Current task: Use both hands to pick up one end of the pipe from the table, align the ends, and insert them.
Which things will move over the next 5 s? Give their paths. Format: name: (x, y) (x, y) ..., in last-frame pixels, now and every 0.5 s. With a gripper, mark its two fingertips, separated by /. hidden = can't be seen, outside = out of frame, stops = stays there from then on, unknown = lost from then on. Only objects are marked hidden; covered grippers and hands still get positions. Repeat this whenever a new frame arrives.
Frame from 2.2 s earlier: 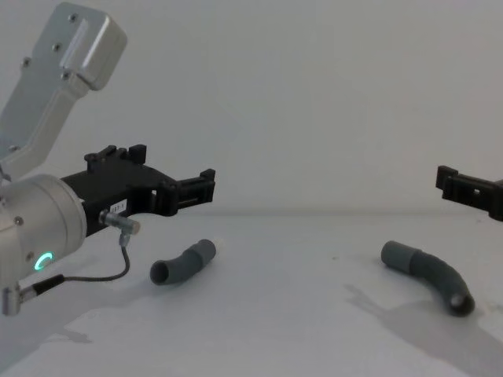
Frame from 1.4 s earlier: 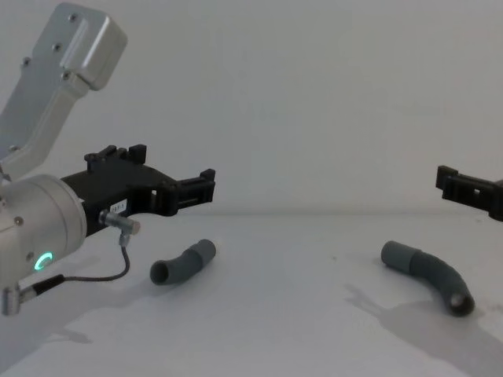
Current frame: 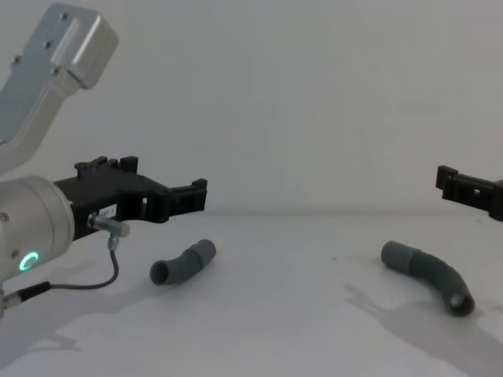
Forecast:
robot's left gripper: (137, 163)/(203, 187) (119, 188)/(183, 207) (112, 211)/(174, 224) (122, 229)/(182, 240) (137, 231)/(195, 243) (156, 239)/(212, 250) (166, 243)/(221, 254) (182, 253)/(229, 263) (197, 258)/(223, 264) (200, 260)/(222, 265) (201, 261)/(222, 266)
robot's right gripper: (443, 168)/outside (443, 168)/outside (443, 168)/outside (443, 168)/outside (443, 168)/outside (443, 168)/outside (443, 168)/outside (443, 168)/outside (443, 168)/outside (432, 169)/(501, 155) (411, 202)/(474, 182)

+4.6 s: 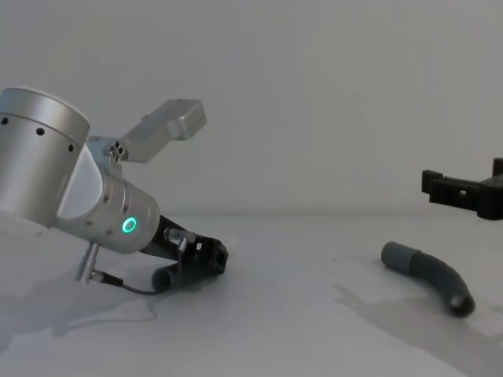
gray hose with white connector: (194, 266) (194, 266) (194, 266) (194, 266) (195, 267) (196, 268) (196, 269) (196, 269) (196, 269) (196, 267) (194, 231)
gray hose with gray cuff: (433, 271) (433, 271) (433, 271) (433, 271) (433, 271) (433, 271) (433, 271) (433, 271) (431, 273) (429, 272) (429, 244)
robot's left gripper: (200, 261)/(222, 266) (201, 261)/(222, 266) (201, 262)/(222, 267) (201, 262)/(222, 267) (201, 262)/(222, 267) (201, 262)/(222, 267) (201, 262)/(222, 267) (201, 262)/(222, 267) (201, 262)/(222, 267) (201, 259)/(222, 264) (200, 222)/(221, 228)
robot's right gripper: (427, 174)/(495, 158) (410, 211)/(472, 191) (403, 250)/(461, 231) (398, 262)/(456, 244) (400, 275)/(457, 258) (405, 278)/(448, 265) (408, 278)/(444, 268) (411, 279)/(441, 270) (415, 278)/(440, 272) (419, 276)/(438, 271) (418, 246)/(435, 241)

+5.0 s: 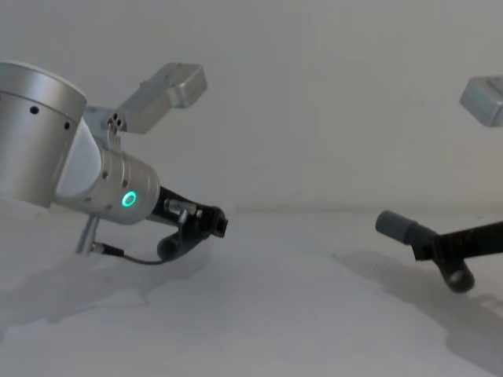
gray hose with white connector: (194, 231) (200, 210) (211, 212) (222, 214) (236, 218) (249, 220) (259, 220) (267, 221) (279, 231) (289, 240) (288, 246)
gray hose with gray cuff: (429, 244) (428, 210) (429, 201) (433, 205) (439, 219) (442, 225) (444, 229) (447, 231) (450, 224) (451, 214) (454, 218)
robot's left gripper: (200, 222)/(221, 228) (209, 201)/(230, 207) (224, 200)/(244, 208) (242, 205)/(258, 216) (259, 210)/(273, 222) (273, 215)/(285, 228) (287, 215)/(299, 228) (295, 216)/(306, 229) (305, 219)/(317, 233) (315, 227)/(326, 240) (314, 231)/(325, 244)
robot's right gripper: (418, 246)/(435, 241) (416, 210)/(431, 205) (414, 200)/(427, 192) (415, 207)/(424, 196) (424, 227)/(427, 211) (430, 236)/(432, 219) (431, 241)/(432, 224) (433, 243)/(435, 227) (435, 238)/(437, 221) (438, 226)/(439, 209) (443, 233)/(443, 214)

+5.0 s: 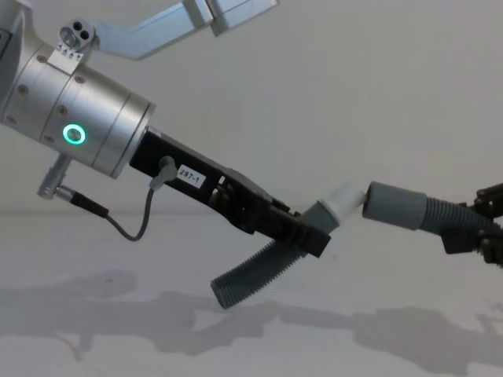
gray hose with white connector: (288, 246) (285, 254) (273, 260) (266, 267) (265, 273) (270, 278) (273, 277) (277, 276) (279, 275) (279, 275) (286, 273)
gray hose with gray cuff: (454, 218) (456, 224) (457, 230) (458, 231) (458, 226) (457, 221) (454, 230) (447, 228) (446, 235) (448, 233) (450, 230)
robot's left gripper: (314, 231)/(325, 244) (312, 240)/(322, 255) (302, 249)/(310, 266) (290, 252)/(297, 269) (293, 264)/(299, 280) (297, 270)/(303, 286) (300, 269)/(306, 285) (304, 268)/(311, 283) (305, 268)/(312, 283) (306, 269)/(312, 284) (315, 269)/(320, 283)
robot's right gripper: (443, 233)/(443, 214) (445, 238)/(445, 218) (449, 245)/(449, 224) (452, 251)/(451, 228) (450, 237)/(450, 212) (449, 234)/(450, 208) (446, 243)/(446, 215) (440, 240)/(441, 212) (439, 245)/(439, 217) (441, 243)/(441, 215) (442, 238)/(442, 211)

